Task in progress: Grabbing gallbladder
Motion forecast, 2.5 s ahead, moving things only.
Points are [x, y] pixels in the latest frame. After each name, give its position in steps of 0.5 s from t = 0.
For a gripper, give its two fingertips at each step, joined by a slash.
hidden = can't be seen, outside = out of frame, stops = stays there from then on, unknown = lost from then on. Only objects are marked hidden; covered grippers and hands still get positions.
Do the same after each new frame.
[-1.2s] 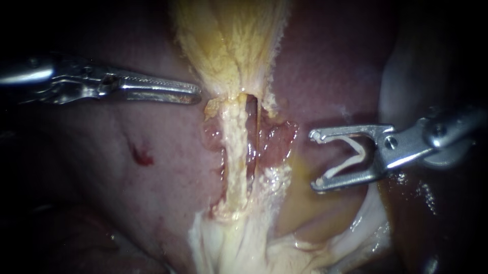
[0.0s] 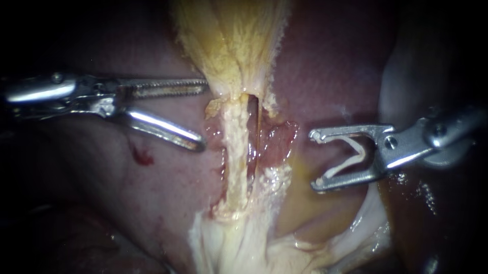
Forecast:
left gripper: [207, 87]/[204, 146] [217, 93]/[214, 136] [227, 100]/[224, 127] [236, 107]/[234, 117] [220, 98]/[216, 109] [189, 84]/[183, 95]

